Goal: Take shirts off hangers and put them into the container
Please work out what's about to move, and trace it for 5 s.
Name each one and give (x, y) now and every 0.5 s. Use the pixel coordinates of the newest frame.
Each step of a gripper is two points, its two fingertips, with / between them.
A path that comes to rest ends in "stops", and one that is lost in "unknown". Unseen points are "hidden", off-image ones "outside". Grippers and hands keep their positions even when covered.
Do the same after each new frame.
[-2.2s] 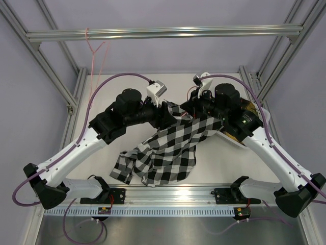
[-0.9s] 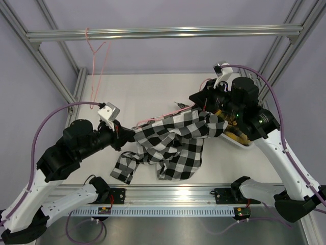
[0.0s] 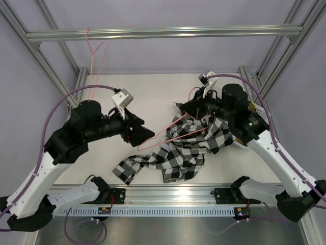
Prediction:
black and white checkered shirt: (180, 148) (180, 148) (180, 148) (180, 148) (180, 148) (180, 148) (180, 148) (179, 149) (179, 153) (196, 137) (212, 122)
pink wire hanger: (181, 126) (172, 127) (152, 131) (130, 99) (111, 65) (105, 67) (103, 67) (104, 67) (103, 67) stops
white plastic basket: (235, 118) (233, 117) (233, 117) (232, 116) (231, 115) stops
robot's left gripper: (145, 122)/(155, 133) (153, 140)/(153, 140) (135, 146)/(135, 146) (119, 121)/(119, 121) (106, 81)/(106, 81) (103, 85)/(103, 85) (94, 95)/(113, 93) (85, 103)/(106, 100) (87, 105)/(108, 103) stops
robot's right gripper: (181, 106)/(181, 106) (171, 109)/(171, 109) (162, 115)/(174, 104) (174, 118)/(187, 107) (185, 128)/(198, 118) (186, 132)/(200, 122) (180, 136)/(195, 129) (175, 145)/(191, 141) (178, 146)/(179, 146) (198, 122)/(198, 122) (241, 105)/(241, 105)

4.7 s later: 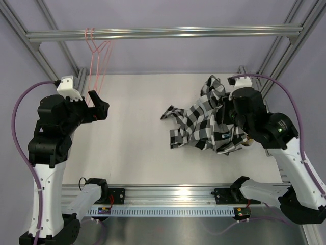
black and white checkered shirt: (210, 120) (213, 124) (217, 127) (214, 129) (210, 128) (209, 130) stops
white plastic basket: (230, 113) (230, 114) (229, 115) (223, 116) (219, 118) (218, 118) (216, 120) (216, 120) (217, 119) stops
yellow plaid shirt: (228, 116) (226, 117) (225, 117) (220, 119) (216, 120) (215, 121) (214, 123) (213, 123) (214, 122) stops
robot's left gripper: (87, 106)/(108, 104) (90, 107)/(110, 104) (94, 111)/(113, 110) (95, 112)/(114, 110) (95, 112)/(114, 110) (97, 114)/(115, 112) (98, 115)/(116, 113) (99, 115)/(117, 113) (99, 120)/(117, 117) (97, 123)/(115, 121) (99, 125)/(117, 123)
robot's right gripper: (222, 110)/(222, 110) (245, 105)/(246, 105) (228, 113)/(228, 113) (213, 120)/(214, 120) (216, 95)/(223, 97) (220, 103)/(226, 105) (215, 106)/(224, 109) (203, 118)/(221, 117) (173, 150)/(185, 139) (172, 147)/(179, 134) (179, 147)/(183, 140)

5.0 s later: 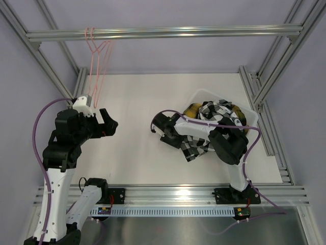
black and white checkered shirt: (208, 132) (209, 132) (221, 122) (217, 127) (215, 127) (214, 127) (214, 126) (215, 121) (216, 113) stops
white plastic basket: (219, 118) (219, 118) (218, 118) (218, 118) (218, 118) (218, 118) (218, 118) (218, 116) (218, 112) stops
yellow plaid shirt: (215, 121) (215, 121) (214, 121) (214, 121) (214, 123) (214, 124) (214, 124) (214, 120) (214, 115) stops
robot's right gripper: (180, 147)/(183, 141) (183, 142)/(183, 142) (215, 99)/(215, 99) (209, 117)/(209, 117) (202, 120)/(206, 119) (205, 103)/(220, 102) (194, 142)/(206, 139) (211, 125)/(221, 128) (212, 122)/(222, 126) (214, 113)/(226, 118) (214, 117)/(226, 122)

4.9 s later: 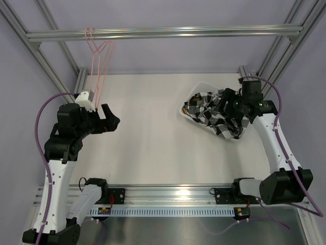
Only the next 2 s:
robot's left gripper: (101, 121)/(119, 119) (101, 121)/(119, 119) (100, 122)/(118, 120) (96, 120)/(115, 118) (73, 127)/(95, 122)
robot's right gripper: (215, 110)/(227, 114) (214, 126)/(225, 133) (214, 123)/(225, 130) (239, 94)/(258, 102) (262, 112)/(285, 119)

